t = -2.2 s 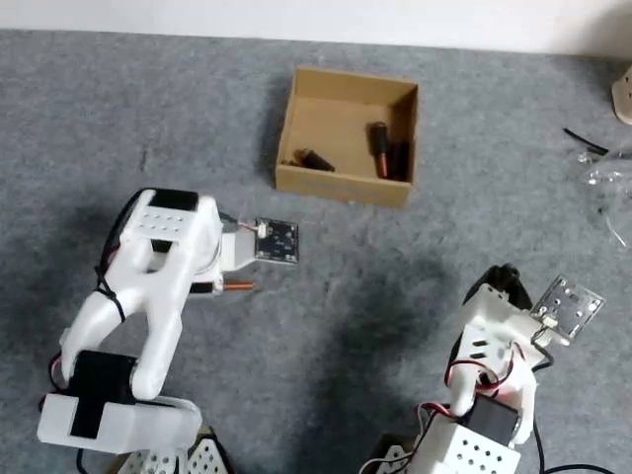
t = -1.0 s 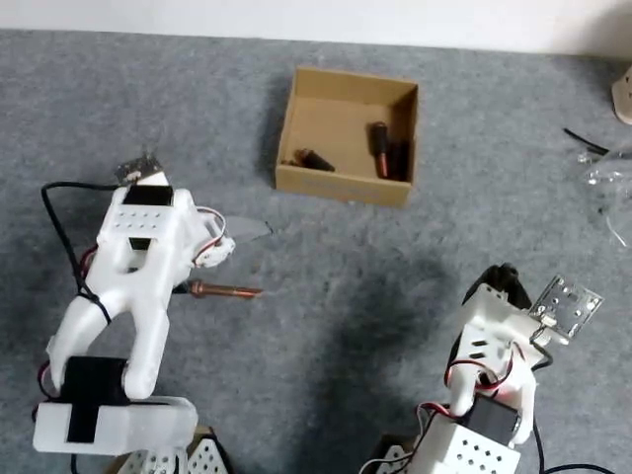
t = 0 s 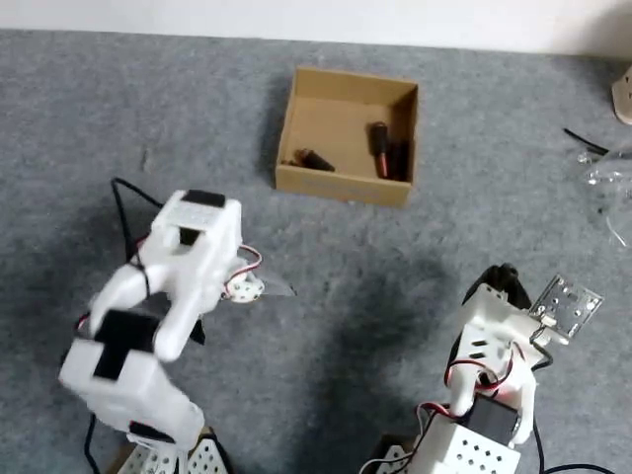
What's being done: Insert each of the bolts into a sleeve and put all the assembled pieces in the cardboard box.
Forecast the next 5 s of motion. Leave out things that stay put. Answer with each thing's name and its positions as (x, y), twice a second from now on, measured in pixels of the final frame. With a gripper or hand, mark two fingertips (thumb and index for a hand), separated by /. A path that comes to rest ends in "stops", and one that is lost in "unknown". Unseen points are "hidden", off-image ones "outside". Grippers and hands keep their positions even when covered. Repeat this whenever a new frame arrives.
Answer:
copper bolt: hidden hidden (207, 297) (202, 297) (203, 296) (202, 294) (199, 292) (200, 246) (178, 189) (157, 202) (138, 232)
left gripper: (202, 344)/(295, 293) (207, 326)/(267, 300) (205, 315)/(245, 304) (196, 314)/(236, 302) (193, 312)/(230, 297) (192, 307)/(222, 293) (192, 299)/(208, 288) (194, 249)/(209, 242) (171, 190)/(186, 186) (152, 203)/(169, 199) (136, 236)/(156, 228)

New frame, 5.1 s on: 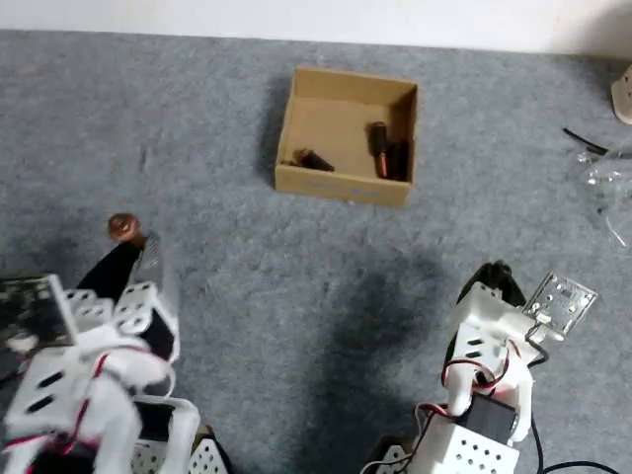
copper bolt: (134, 238) (166, 231) (198, 223) (230, 216) (229, 215) (241, 213) (272, 218) (294, 234) (296, 236) (301, 234) (312, 226)
black sleeve: (500, 275) (447, 272) (395, 269) (343, 267) (324, 257) (322, 250) (323, 258) stops
left gripper: (133, 242)/(153, 234) (164, 234)/(183, 226) (195, 225)/(214, 219) (225, 217)/(244, 211) (224, 216)/(243, 210) (234, 212)/(258, 204) (264, 216)/(291, 208) (288, 232)/(307, 229) (291, 234)/(308, 232) (295, 233)/(313, 231) (305, 220)/(321, 221)
right gripper: (488, 265)/(509, 273) (436, 264)/(457, 267) (384, 263)/(405, 261) (332, 262)/(353, 256) (311, 254)/(333, 244) (309, 248)/(331, 236) (310, 255)/(332, 244) stops

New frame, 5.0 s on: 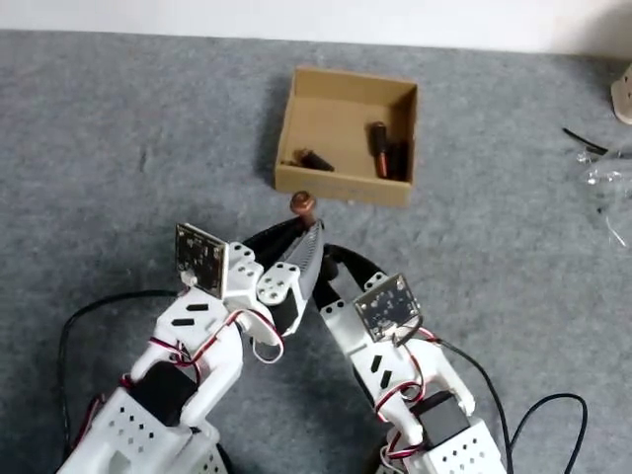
copper bolt: (312, 226) (309, 226) (310, 225) (309, 226) (310, 230) (311, 234) (312, 241) (313, 250) (321, 263) (330, 268) (329, 268)
left gripper: (305, 220)/(321, 221) (303, 219)/(318, 219) (302, 217)/(318, 217) (301, 218)/(317, 217) (302, 221)/(318, 221) (303, 225)/(319, 225) (304, 231)/(319, 231) (305, 241)/(320, 242) (304, 248)/(334, 252) (285, 246)/(357, 266) (250, 225)/(273, 232)

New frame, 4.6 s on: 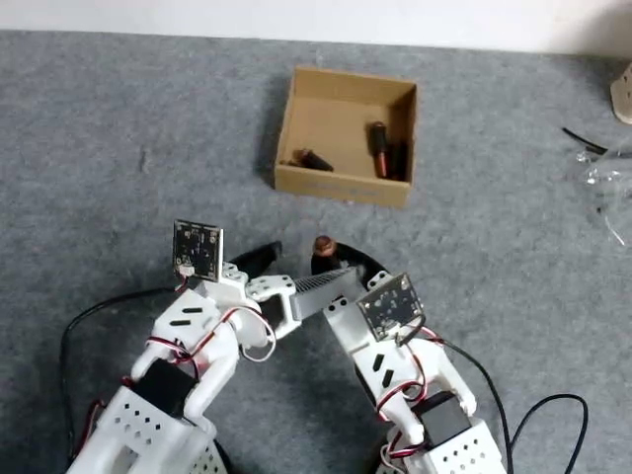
copper bolt: (332, 268) (328, 268) (340, 262) (351, 268) (354, 283) (359, 285) (372, 248) (380, 126) (363, 134) (346, 142) hidden
black sleeve: (329, 261) (325, 263) (338, 259) (349, 265) (352, 280) (357, 282) (370, 245) (378, 120) (360, 128) (343, 136) hidden
left gripper: (279, 245)/(361, 269) (243, 220)/(251, 223) (206, 218)/(212, 222) (180, 202)/(187, 205) stops
right gripper: (315, 256)/(338, 244) (312, 258)/(334, 246) (324, 252)/(347, 241) (336, 259)/(358, 249) (339, 278)/(361, 268) (344, 282)/(366, 272) (358, 243)/(381, 236) (367, 122)/(389, 117) (350, 131)/(371, 125) (333, 140)/(354, 133) (332, 145)/(361, 136)
human hand: outside outside outside outside outside outside outside outside outside (419, 467)/(447, 452) (437, 466)/(471, 455)

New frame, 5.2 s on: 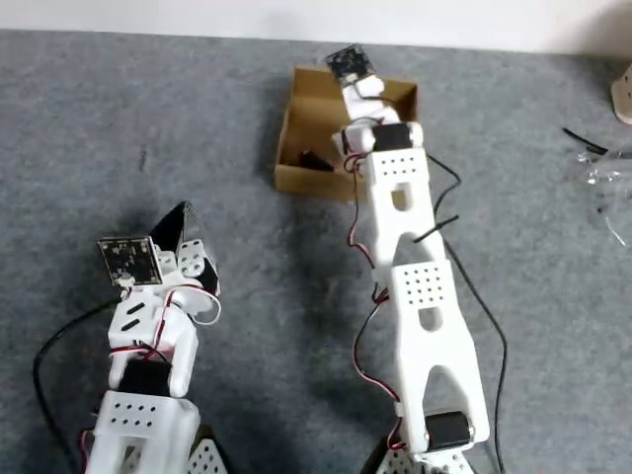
left gripper: (185, 201)/(191, 204) (185, 201)/(191, 204) (185, 201)/(191, 204) (185, 206)/(191, 209) (187, 217)/(193, 220) (188, 228)/(195, 231) (189, 230)/(196, 233) (189, 243)/(196, 246) (188, 297)/(195, 299) (186, 308)/(193, 310) (185, 309)/(192, 311)
right gripper: (344, 145)/(373, 136) (357, 118)/(387, 111) (365, 79)/(398, 75) (373, 86)/(407, 84) (382, 162)/(411, 159) (391, 237)/(416, 235) (398, 286)/(419, 285) (403, 324)/(420, 323) (402, 335)/(420, 334) stops

